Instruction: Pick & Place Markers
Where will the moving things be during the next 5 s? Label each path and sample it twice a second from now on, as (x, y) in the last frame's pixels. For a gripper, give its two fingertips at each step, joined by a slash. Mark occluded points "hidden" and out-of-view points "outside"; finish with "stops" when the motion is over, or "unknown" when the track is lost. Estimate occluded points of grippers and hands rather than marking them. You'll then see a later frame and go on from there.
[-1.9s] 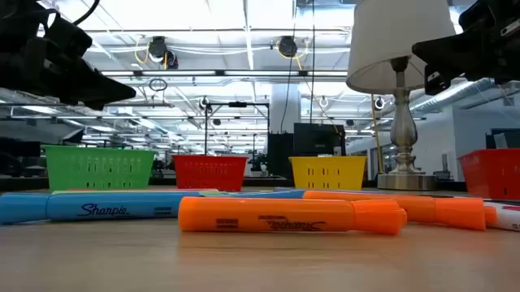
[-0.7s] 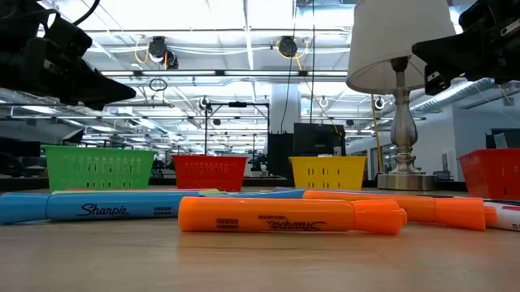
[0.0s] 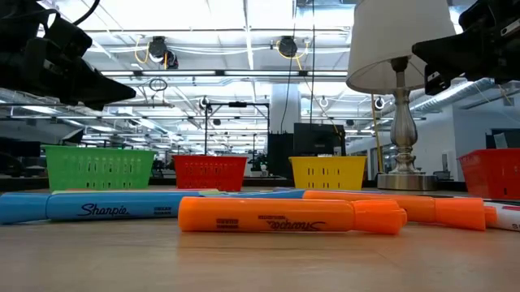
robot's left gripper: (137, 94)/(134, 92) (137, 94)/(134, 92) (137, 94)/(134, 92) (137, 94)/(134, 92) (137, 94)/(134, 92) (137, 90)/(135, 88) (137, 48)/(134, 42) outside (87, 9)/outside (91, 89)/(77, 72) (87, 153)/(52, 138)
robot's right gripper: (417, 61)/(417, 61) (417, 61)/(417, 61) (417, 61)/(417, 61) (417, 61)/(417, 61) (417, 61)/(417, 61) (417, 61)/(417, 61) (417, 61)/(417, 61) (417, 46)/(417, 46) stops

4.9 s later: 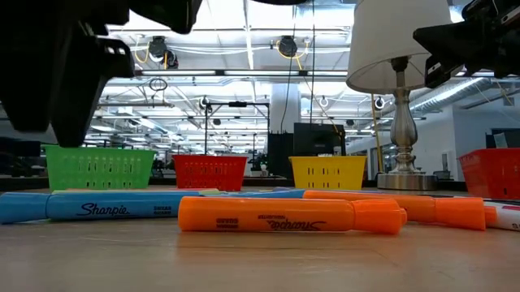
blue Sharpie highlighter: (98, 206) (98, 206) (98, 206) (98, 206) (98, 206) (94, 208) (91, 209) (100, 168) (121, 59) (139, 68) (114, 98)
robot's left gripper: (86, 145)/(51, 128) (120, 157)/(98, 150) (138, 168)/(120, 167) (147, 166)/(132, 166) (145, 184)/(129, 188) (130, 208)/(110, 214) (122, 224)/(105, 229) (114, 193)/(99, 193) (139, 63)/(132, 62) (142, 77)/(138, 78) (121, 108)/(113, 109)

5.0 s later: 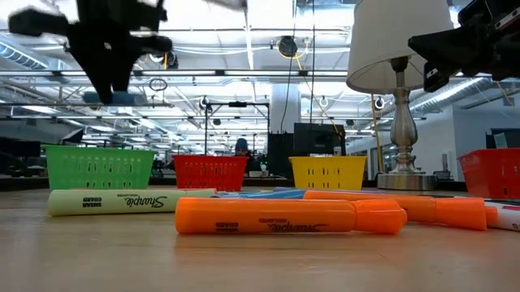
blue Sharpie highlighter: (114, 98) (132, 136) (121, 134) (114, 133) (114, 136) (110, 152) (104, 168) (101, 189) stops
robot's left gripper: (121, 108)/(113, 109) (133, 140)/(125, 141) (111, 136)/(101, 136) (119, 138)/(107, 139) (114, 141)/(103, 141) (106, 160)/(96, 161) (109, 167)/(95, 169) (118, 103)/(104, 102) outside (155, 67)/(155, 66) (155, 64)/(155, 64)
robot's right gripper: (412, 54)/(412, 54) (412, 56)/(412, 56) (412, 56)/(412, 56) (412, 56)/(412, 56) (412, 56)/(412, 56) (412, 56)/(412, 56) (412, 56)/(412, 56) (412, 56)/(412, 56) (413, 63)/(413, 63) (413, 65)/(413, 65) (413, 46)/(413, 46)

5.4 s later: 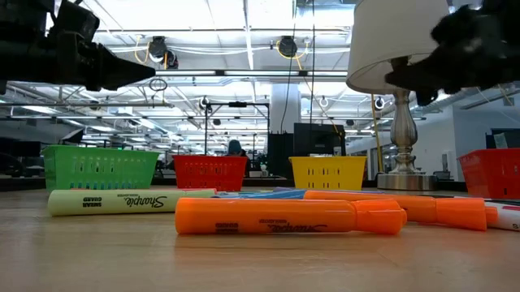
orange Sharpie highlighter: (290, 216) (290, 216) (290, 216) (290, 216) (290, 216) (290, 216) (290, 216) (290, 216) (302, 233) hidden hidden
pale yellow Sharpie highlighter: (132, 202) (132, 202) (132, 202) (132, 202) (132, 202) (132, 202) (131, 203) (129, 203) (93, 230) (125, 260) (191, 284)
pink Sharpie highlighter: (142, 199) (142, 199) (142, 199) (142, 199) (142, 199) (142, 199) (141, 199) (140, 200) (115, 215) (132, 241) (154, 268)
green-capped white Expo marker: hidden hidden hidden hidden hidden hidden hidden hidden (203, 195) (200, 186) (197, 177)
light blue highlighter: (262, 200) (262, 200) (262, 200) (262, 200) (262, 200) (262, 200) (262, 200) (263, 200) (275, 203) (272, 206) (269, 208)
robot's right gripper: (384, 70)/(384, 70) (289, 92)/(289, 92) (231, 140)/(231, 140) (235, 156)/(231, 156) (248, 173)/(240, 172) (247, 175)/(242, 174) (261, 191)/(255, 190) (262, 193)/(256, 192) (249, 188)/(248, 188) (237, 176)/(236, 176) (235, 173)/(234, 173)

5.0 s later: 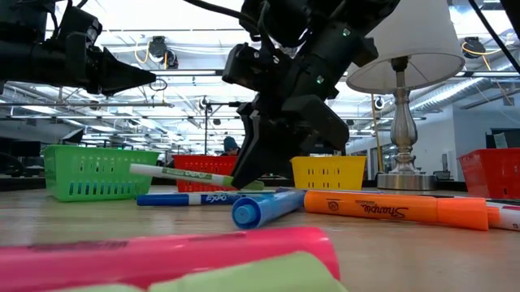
pink Sharpie highlighter: (154, 268) (152, 266) (149, 263) (146, 260) (142, 256) (137, 252) (138, 253) (132, 248) stops
green-capped white Expo marker: (197, 177) (199, 162) (201, 147) (203, 131) (206, 139) (210, 147) (210, 149) hidden hidden hidden hidden
robot's right gripper: (235, 173)/(234, 173) (238, 70)/(238, 70) (226, 93)/(226, 93) (214, 132)/(215, 133) (217, 142)/(218, 142) (225, 150)/(226, 150) (223, 148)/(228, 150) (241, 60)/(242, 63) outside (416, 24)/(416, 24) (414, 58)/(414, 58)

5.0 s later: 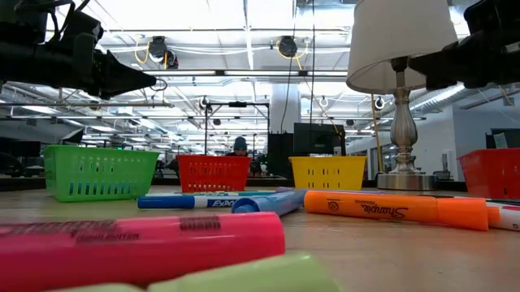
robot's right gripper: (414, 58)/(414, 58) (412, 67)/(412, 67) (369, 93)/(369, 93) (291, 128)/(291, 128) (270, 171)/(268, 169) (267, 178)/(264, 174) (274, 199)/(271, 194) (266, 196)/(265, 195) (256, 178)/(256, 178) (277, 179)/(277, 179) (296, 185)/(292, 181)

